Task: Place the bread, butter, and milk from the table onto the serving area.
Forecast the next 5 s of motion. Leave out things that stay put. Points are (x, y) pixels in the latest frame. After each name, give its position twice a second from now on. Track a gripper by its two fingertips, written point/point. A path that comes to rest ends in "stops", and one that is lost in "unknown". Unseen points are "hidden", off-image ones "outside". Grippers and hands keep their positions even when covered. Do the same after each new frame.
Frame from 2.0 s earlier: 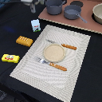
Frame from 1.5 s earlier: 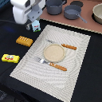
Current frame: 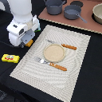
bread loaf: (25, 41) (25, 41) (26, 41) (30, 36) (38, 34) (46, 34) (53, 40) (55, 48) (55, 52) (55, 53) (56, 53)
gripper: (23, 45)/(31, 37) (23, 45)/(31, 37) (24, 44)/(29, 39) (29, 39)/(34, 34) (37, 32)/(42, 26) (45, 33)/(50, 27) (50, 42)/(57, 37) (54, 49)/(61, 45) (52, 54)/(59, 50) (56, 50)/(69, 44) (46, 43)/(60, 37)

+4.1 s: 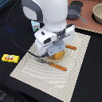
gripper: (52, 54)/(60, 50) (55, 48)/(69, 42) (43, 42)/(58, 36) (30, 47)/(45, 42) (19, 50)/(36, 46) (11, 48)/(27, 41) (8, 50)/(20, 39) (8, 56)/(14, 44) (7, 60)/(13, 48) (6, 63)/(12, 51) (6, 63)/(12, 51)

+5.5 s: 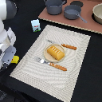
yellow butter box: (10, 59) (14, 55) (21, 50) (28, 54) (34, 62) (39, 70) (43, 74) (43, 75) stops
gripper: (7, 61)/(10, 55) (8, 56)/(11, 51) (16, 51)/(19, 46) (24, 54)/(27, 49) (29, 62)/(33, 57) (34, 70)/(39, 66) (39, 74)/(46, 70) (38, 71)/(54, 62) (37, 54)/(52, 45) (34, 44)/(48, 36) (32, 35)/(46, 27)

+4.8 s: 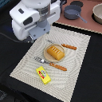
light blue milk carton: hidden (36, 26) (36, 26) (36, 26) (36, 26) (36, 26) (36, 26) (36, 26) (36, 26) (37, 25) (41, 21)
gripper: (33, 39)/(47, 31) (32, 30)/(45, 23) (33, 23)/(44, 16) (33, 21)/(42, 15) (31, 21)/(42, 16) (32, 22)/(43, 17) (31, 23)/(42, 19) (30, 24)/(41, 20) (30, 24)/(41, 22) (31, 25)/(39, 23) (37, 18)/(44, 16)

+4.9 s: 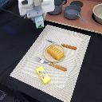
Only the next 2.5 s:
light blue milk carton: (39, 22) (46, 21) (52, 21) (58, 22) (61, 27) (64, 32)
gripper: (35, 20)/(43, 19) (42, 12)/(50, 10) (49, 15)/(57, 13) (55, 22)/(63, 19) (59, 30)/(67, 28) (62, 29)/(73, 27)

